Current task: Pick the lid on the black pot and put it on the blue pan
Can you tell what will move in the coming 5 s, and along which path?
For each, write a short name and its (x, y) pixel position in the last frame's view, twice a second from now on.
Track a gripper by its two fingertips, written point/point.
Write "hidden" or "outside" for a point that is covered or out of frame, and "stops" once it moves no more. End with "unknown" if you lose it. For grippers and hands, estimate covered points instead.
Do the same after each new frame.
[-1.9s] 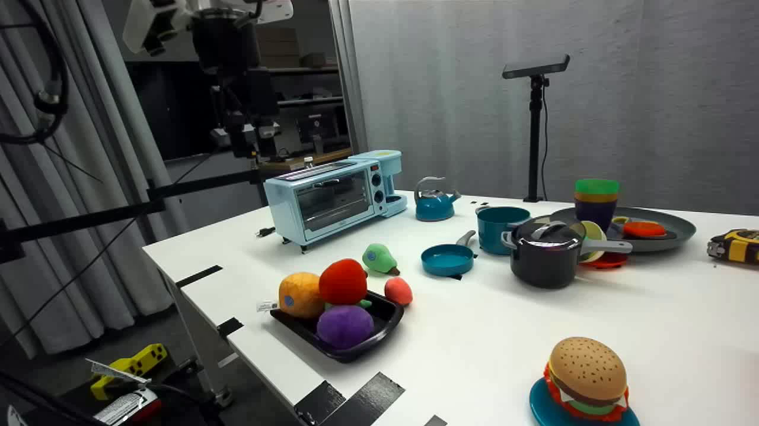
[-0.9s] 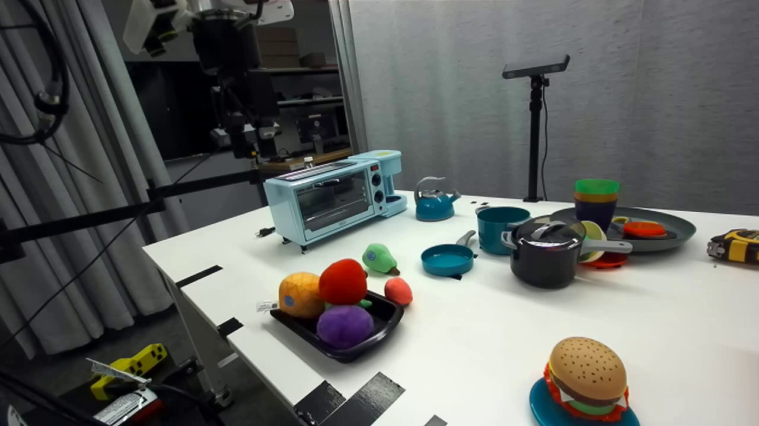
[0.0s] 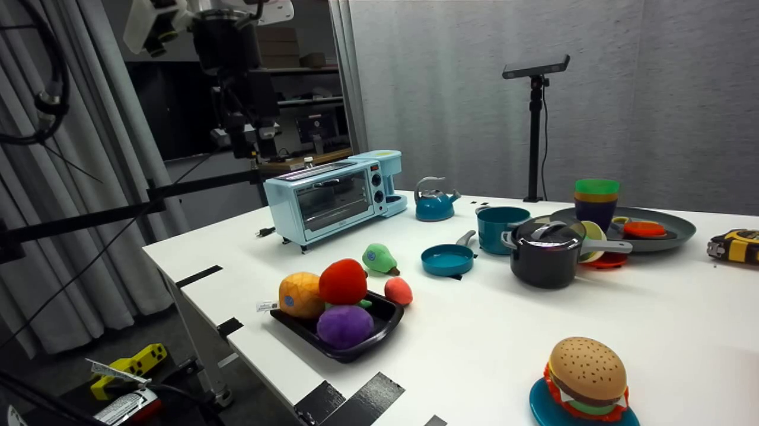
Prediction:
gripper: (269, 155)/(245, 156) (301, 120)/(275, 125) (390, 51)/(358, 66) (404, 50)/(371, 65) (418, 61)/(384, 74) (458, 103)/(425, 112) (503, 131)/(468, 135) (519, 132)/(483, 137) (515, 157)/(479, 159) (516, 196)/(480, 191) (544, 207)/(506, 199)

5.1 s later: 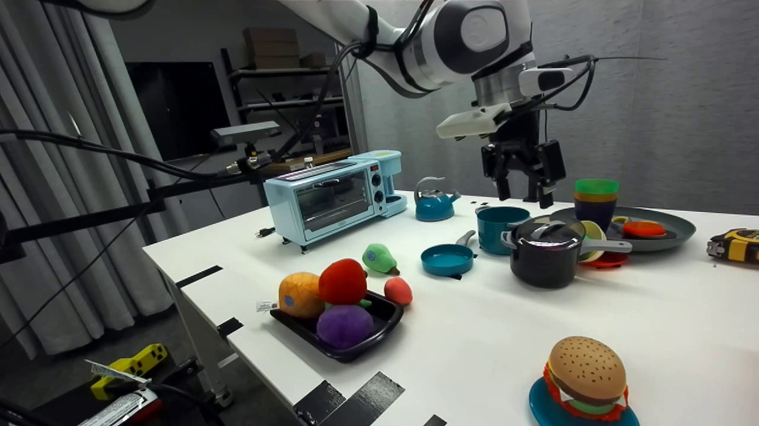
glass pot lid: (548, 232) (548, 232) (548, 232) (548, 231) (546, 224) (537, 202) (505, 190) (462, 199) (432, 226) (428, 240) (436, 244)
gripper: (547, 208)/(508, 201) (559, 216)/(520, 208) (564, 225)/(525, 216) (560, 235)/(530, 227) (554, 229)/(547, 227) (551, 207)/(545, 206) (508, 180)/(503, 180) (462, 195)/(456, 194) (434, 222)/(429, 222) (430, 236)/(425, 235) (440, 240)/(434, 239)

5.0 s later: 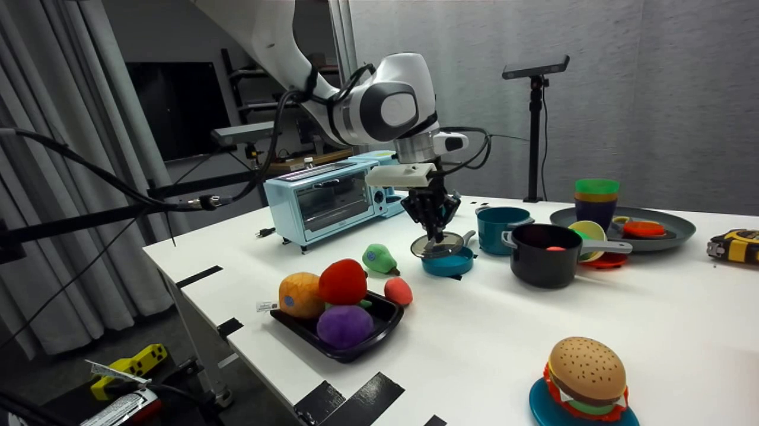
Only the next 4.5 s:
glass pot lid: (436, 244) (448, 246) (452, 247) stops
gripper: (440, 240)/(434, 239) (452, 243)/(447, 242) (455, 243)/(450, 243) (452, 243)/(447, 242) (459, 242)/(438, 239) (467, 236)/(433, 231) (472, 212)/(437, 210) (469, 189)/(432, 189) (471, 156)/(429, 161) (468, 151)/(424, 156)

